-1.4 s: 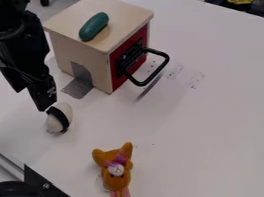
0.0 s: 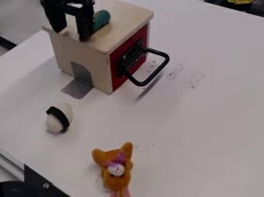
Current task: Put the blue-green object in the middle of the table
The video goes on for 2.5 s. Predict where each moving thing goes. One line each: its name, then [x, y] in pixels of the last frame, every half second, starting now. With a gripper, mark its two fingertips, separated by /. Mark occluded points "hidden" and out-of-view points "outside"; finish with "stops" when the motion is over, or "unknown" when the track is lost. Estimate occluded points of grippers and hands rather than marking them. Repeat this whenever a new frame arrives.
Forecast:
blue-green toy cucumber: [95, 25] [94, 24] [94, 23] [107, 36] [165, 84] [189, 117]
black robot gripper: [84, 40]/[58, 32] [92, 40]/[67, 32] [100, 37]/[82, 30] [112, 48]/[97, 41] [168, 99]/[153, 89] [191, 132]/[176, 121]

